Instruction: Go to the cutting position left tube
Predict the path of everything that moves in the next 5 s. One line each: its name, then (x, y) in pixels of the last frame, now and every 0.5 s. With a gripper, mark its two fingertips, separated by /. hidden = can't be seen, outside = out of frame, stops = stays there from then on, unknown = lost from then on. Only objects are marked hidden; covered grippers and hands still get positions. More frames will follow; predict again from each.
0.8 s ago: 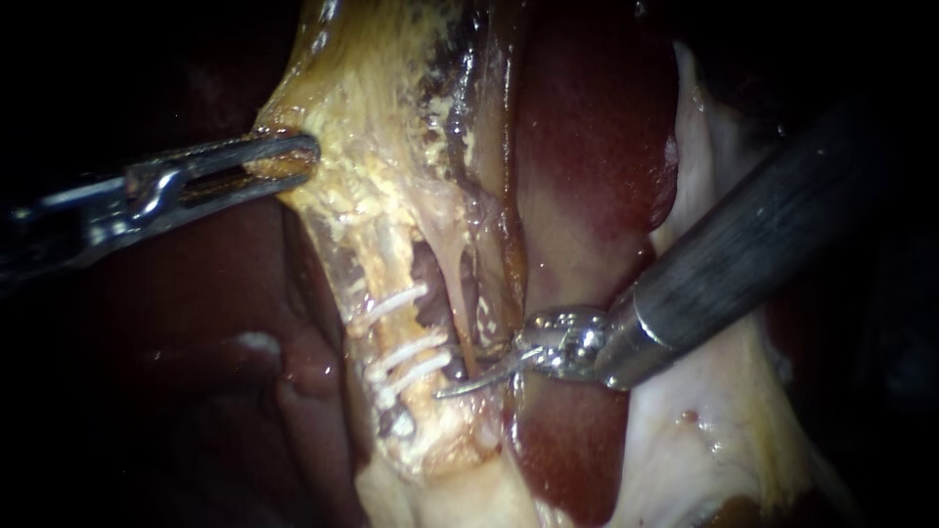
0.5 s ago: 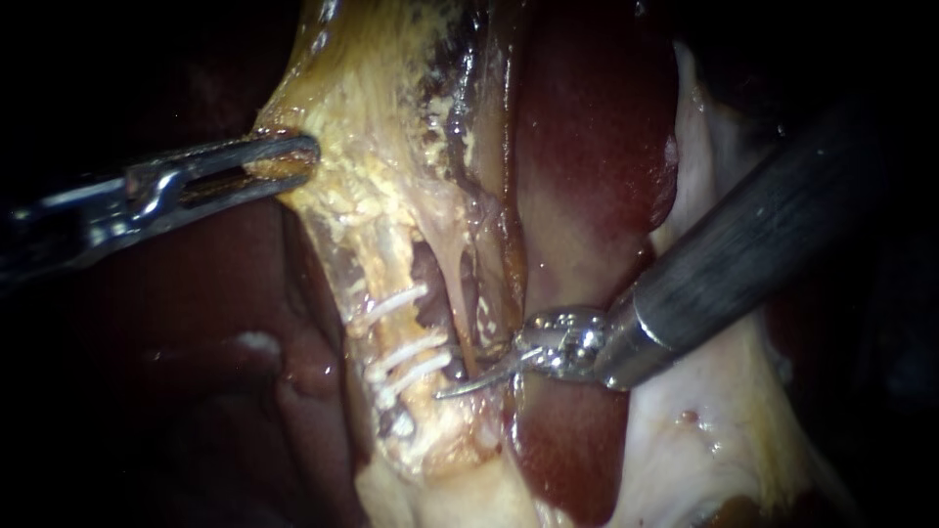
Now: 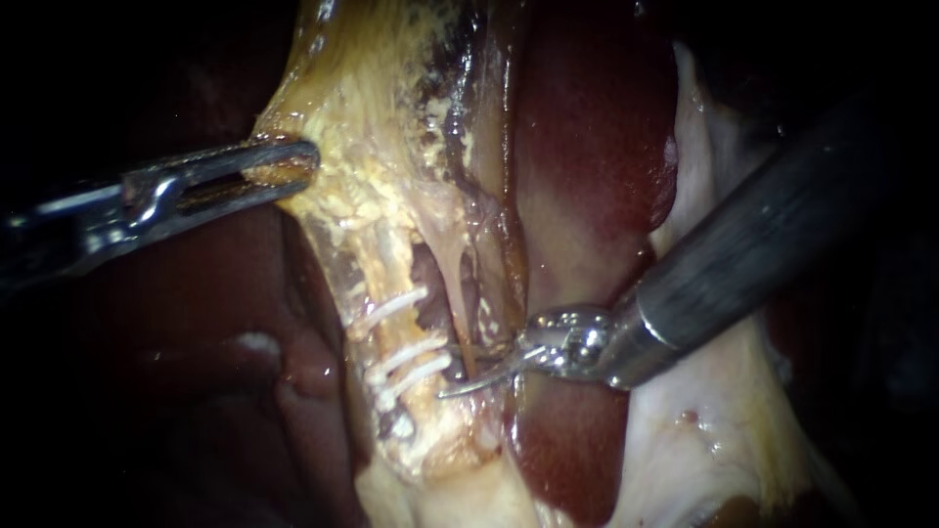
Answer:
yellowish duct with white clips: (393, 339) (393, 341) (393, 342) (391, 343) (388, 344) (382, 347) (378, 351) (375, 353) (372, 355) stops
right gripper: (439, 395)/(450, 370) (477, 370)/(476, 329) (467, 360)/(460, 311) (427, 360)/(422, 309) (402, 369)/(399, 318) (372, 385)/(370, 332) (362, 397)/(354, 344) (344, 407)/(326, 356) (327, 413)/(302, 363) (314, 400)/(293, 355) (301, 387)/(283, 346)

